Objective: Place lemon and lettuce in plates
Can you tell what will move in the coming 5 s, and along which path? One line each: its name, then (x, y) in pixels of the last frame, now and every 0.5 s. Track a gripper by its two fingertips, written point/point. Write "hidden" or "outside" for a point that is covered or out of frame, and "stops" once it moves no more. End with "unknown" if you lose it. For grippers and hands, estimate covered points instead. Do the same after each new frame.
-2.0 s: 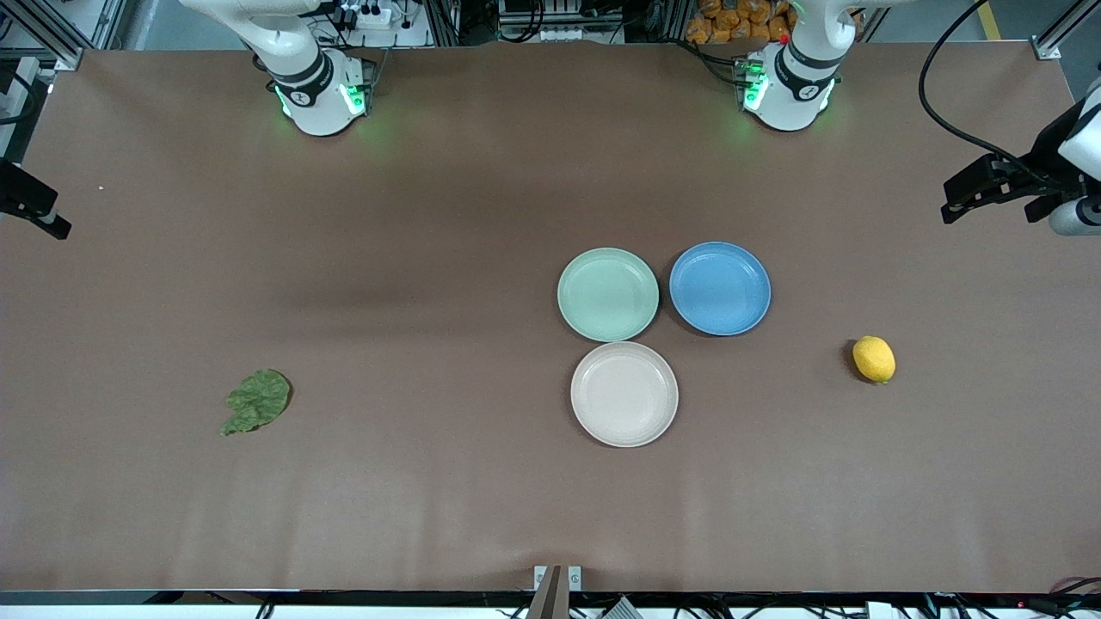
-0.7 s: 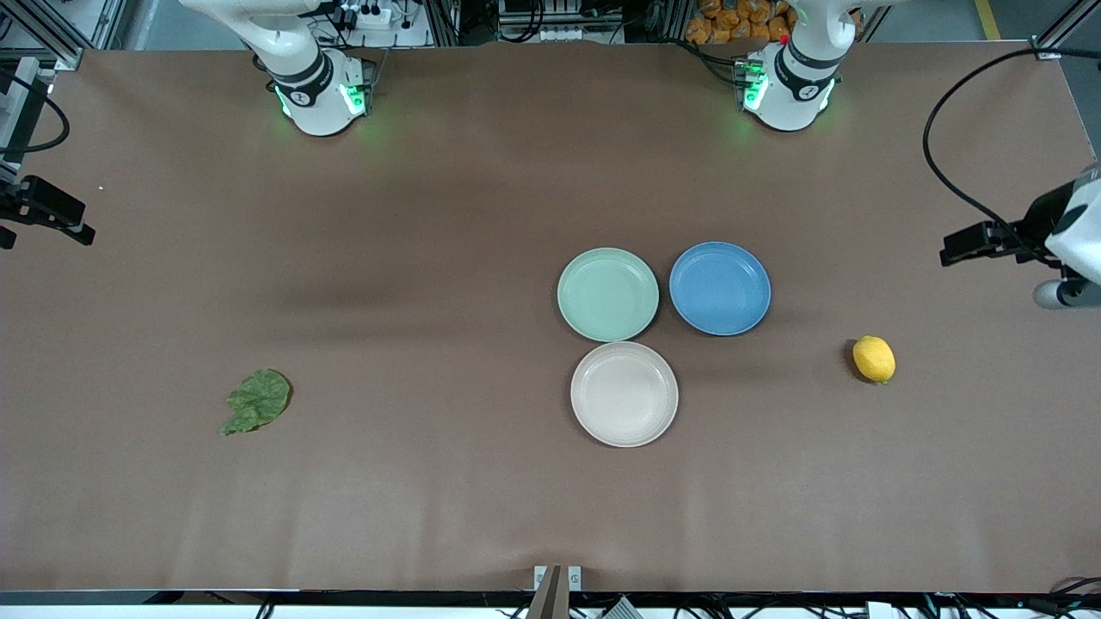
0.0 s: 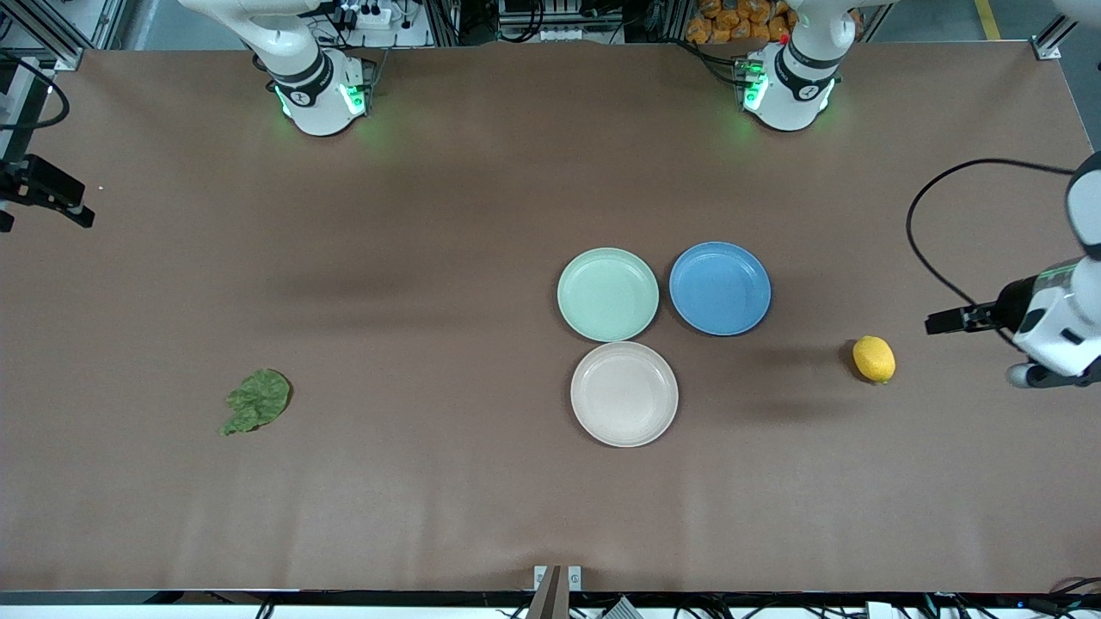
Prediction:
yellow lemon: (874, 359) (874, 359) (874, 359) (874, 359) (874, 359) (877, 362) (874, 380) (853, 399) (833, 406) (803, 409) (767, 411)
green lettuce leaf: (258, 401) (258, 401) (258, 401) (258, 401) (259, 401) (269, 403) (282, 407) (314, 393) (476, 329) (581, 278) (593, 270)
robot's left gripper: (930, 329)/(987, 322) (891, 354)/(942, 349) (868, 367)/(916, 362) (861, 362)/(906, 355) (852, 360)/(895, 353) (860, 368)/(889, 363) (857, 387)/(888, 383) (836, 411)/(868, 404) (818, 415)/(849, 407) (789, 421)/(818, 410) (754, 424)/(783, 411)
robot's right gripper: (18, 224)/(92, 221) (27, 221)/(100, 217) (105, 292)/(165, 289) (174, 369)/(225, 367) (208, 392)/(255, 391) (248, 402)/(281, 402) (271, 406)/(272, 406) (310, 387)/(311, 387) (469, 323)/(469, 323) (576, 271)/(576, 271) (592, 257)/(598, 260)

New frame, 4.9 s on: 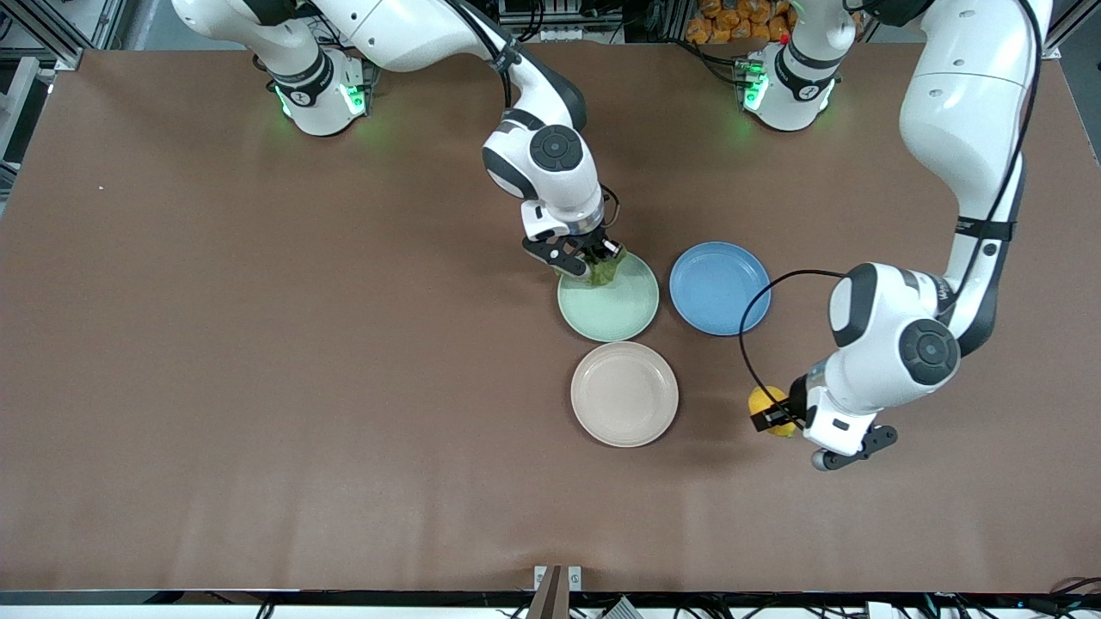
yellow lemon: (772, 411) (719, 408) (682, 409) (648, 410) (638, 411) stops
robot's left gripper: (758, 423)/(787, 411) (704, 422)/(732, 408) (654, 416)/(681, 402) (617, 403)/(650, 388) (643, 424)/(683, 403) (759, 449)/(796, 419) (803, 410)/(837, 376) (827, 323)/(871, 300) (835, 301)/(890, 290) (875, 251)/(945, 250) (894, 216)/(971, 222)
robot's right gripper: (593, 257)/(597, 259) (580, 268)/(612, 286) (500, 304)/(544, 331) (379, 300)/(432, 322) (229, 293)/(287, 312) (155, 270)/(215, 294) (68, 262)/(134, 281) (51, 259)/(124, 272) (42, 256)/(118, 265) (26, 243)/(100, 245) (44, 233)/(119, 232)

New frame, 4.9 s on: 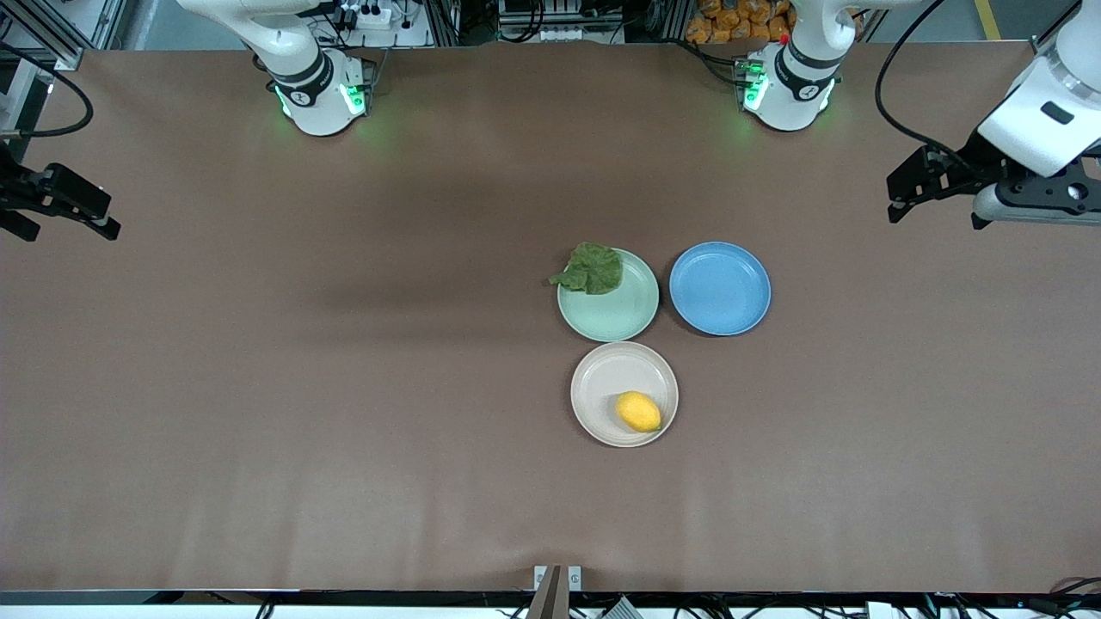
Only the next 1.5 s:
robot's right gripper: (43, 233)/(117, 233) (40, 232)/(114, 232) (31, 229)/(105, 230) (32, 210)/(105, 211)

